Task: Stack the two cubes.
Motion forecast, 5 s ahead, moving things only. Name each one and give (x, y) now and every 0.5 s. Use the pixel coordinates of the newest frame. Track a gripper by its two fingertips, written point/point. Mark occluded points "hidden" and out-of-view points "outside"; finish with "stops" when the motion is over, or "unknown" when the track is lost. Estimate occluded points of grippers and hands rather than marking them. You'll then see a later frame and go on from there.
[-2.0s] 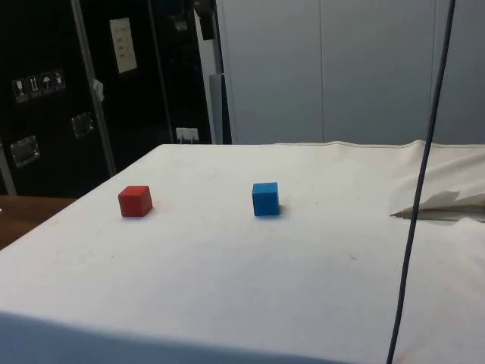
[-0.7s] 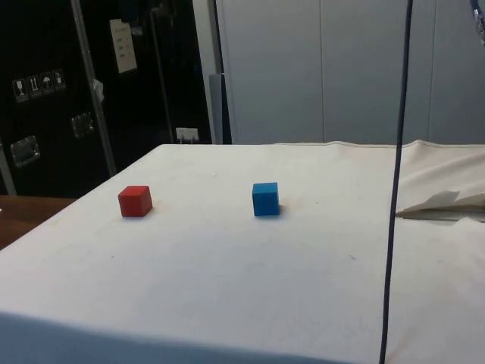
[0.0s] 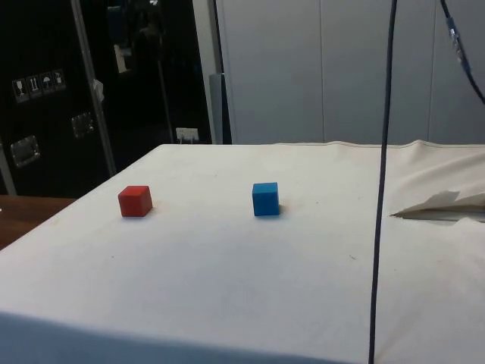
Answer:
robot gripper: (126, 68)/(155, 58) (120, 94)/(149, 83) (117, 116)/(145, 104) (114, 133)/(141, 120) (115, 149)/(139, 136) (117, 163)/(138, 150) (118, 180)/(137, 165) (120, 195)/(139, 180) (124, 202)/(142, 187) (128, 206)/(143, 192) (130, 204)/(142, 192)

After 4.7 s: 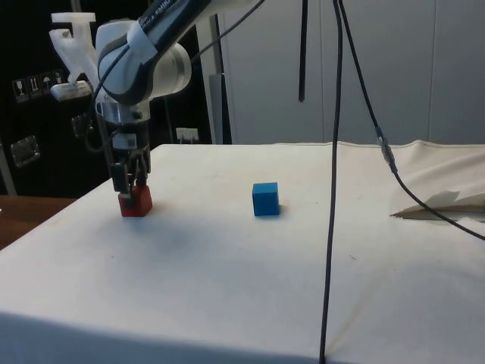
red cube: (135, 201) (135, 197) (136, 193) (140, 182) (149, 171) (159, 161) (170, 152) (184, 144) (199, 139) (217, 139) (231, 142)
robot gripper: (130, 206)/(142, 194) (131, 202)/(142, 190) (132, 198)/(142, 186) (136, 187)/(146, 175) (145, 176)/(155, 165) (155, 166)/(164, 155) (166, 156)/(175, 146) (181, 149)/(188, 139) (197, 143)/(202, 134) (216, 143)/(219, 134) (230, 146)/(232, 137)

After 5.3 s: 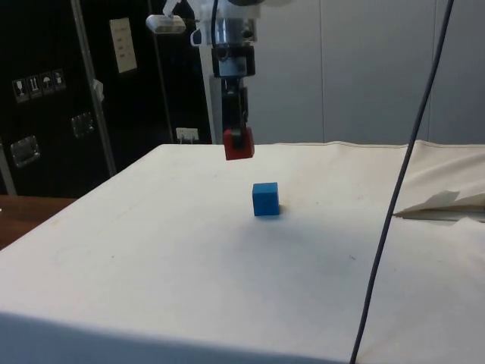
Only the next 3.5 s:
red cube: (239, 144) (251, 149) (258, 158) (263, 168) (263, 174) stops
robot gripper: (238, 149)/(239, 139) (251, 153)/(251, 143) (259, 163)/(258, 152) (264, 174)/(261, 162) (264, 180)/(262, 168) (264, 181)/(261, 166) (261, 170)/(260, 156) (258, 159)/(258, 146)

